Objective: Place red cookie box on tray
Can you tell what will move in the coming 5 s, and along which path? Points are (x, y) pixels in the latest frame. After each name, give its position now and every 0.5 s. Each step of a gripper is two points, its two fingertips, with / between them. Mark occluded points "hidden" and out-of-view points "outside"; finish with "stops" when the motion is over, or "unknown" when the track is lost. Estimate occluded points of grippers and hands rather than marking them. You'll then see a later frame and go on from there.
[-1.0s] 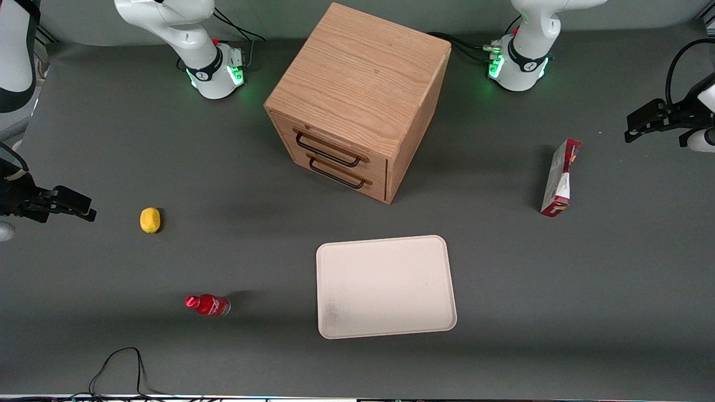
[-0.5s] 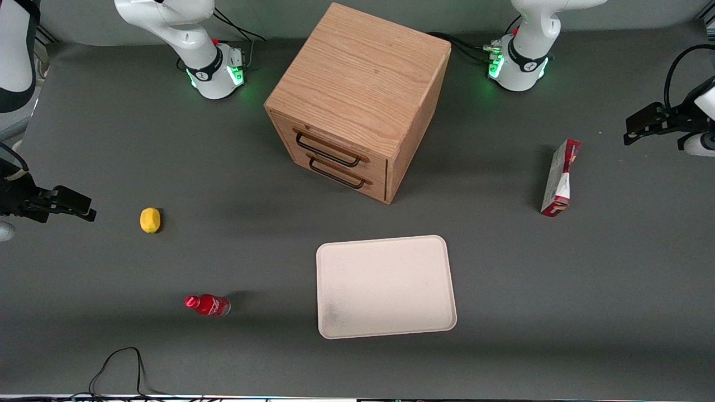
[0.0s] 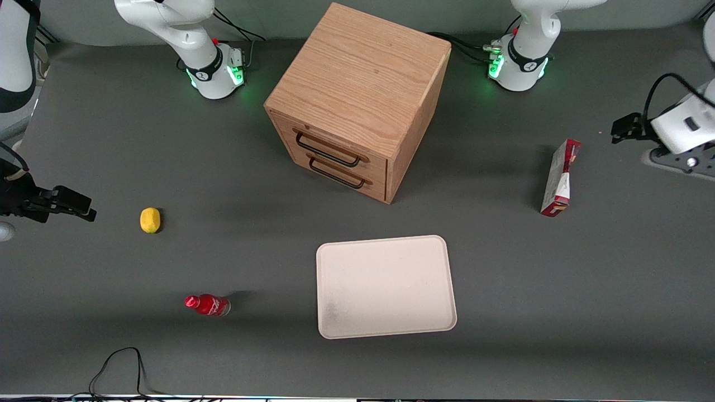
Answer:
red cookie box: (561, 178) (561, 178) (561, 178) (560, 178) (575, 183) (607, 181) (543, 202) (502, 224) (475, 244) (449, 264) (440, 271)
right gripper: (612, 141)/(616, 127) (573, 152)/(580, 141) (556, 165)/(571, 165) (554, 168)/(570, 172) (569, 171)/(584, 175) (599, 169)/(615, 170) (530, 190)/(549, 190) (487, 214)/(506, 214) (461, 238)/(481, 237) (436, 261)/(455, 260) (477, 248)/(491, 243)

